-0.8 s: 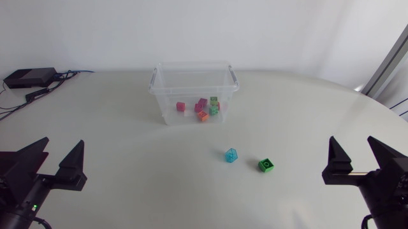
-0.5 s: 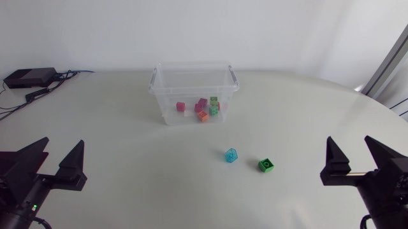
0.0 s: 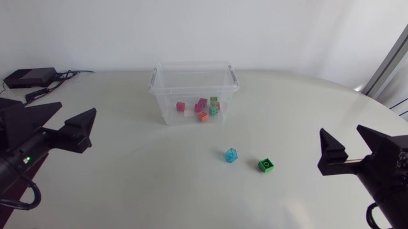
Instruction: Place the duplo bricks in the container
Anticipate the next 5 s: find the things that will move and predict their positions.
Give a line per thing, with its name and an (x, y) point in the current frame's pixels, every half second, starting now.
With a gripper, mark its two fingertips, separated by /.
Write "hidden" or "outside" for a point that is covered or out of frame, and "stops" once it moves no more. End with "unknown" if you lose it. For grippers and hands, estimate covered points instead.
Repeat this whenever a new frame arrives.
translucent blue duplo brick: (231, 155) (231, 155) (231, 155) (231, 155) (231, 155) (230, 156) (229, 154) (202, 82) (183, 75) (189, 106) (190, 108)
left gripper: (61, 102)/(95, 108) (152, 109)/(171, 125) (188, 128)/(199, 143) (214, 141)/(220, 156) (224, 145)/(228, 160) (229, 149)/(232, 161) (229, 149)/(231, 158) (202, 77)/(206, 84) (179, 45)/(187, 51) (159, 17)/(170, 20) (98, 29)/(123, 37)
right gripper: (321, 128)/(358, 125) (289, 136)/(318, 133) (271, 151)/(295, 142) (260, 162)/(281, 149) (258, 167)/(278, 153) (257, 168)/(275, 155) (254, 168)/(267, 158) (252, 142)/(260, 134) (246, 97)/(256, 89) (224, 53)/(235, 45) (202, 52)/(219, 42)

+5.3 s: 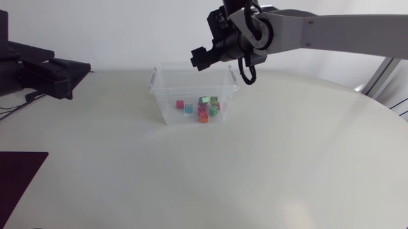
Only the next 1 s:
left gripper: (54, 52)/(91, 65) (37, 83)/(75, 96) (37, 102)/(75, 111)
right gripper: (191, 60)/(213, 48) (268, 67)/(302, 55) (316, 101)/(355, 92)

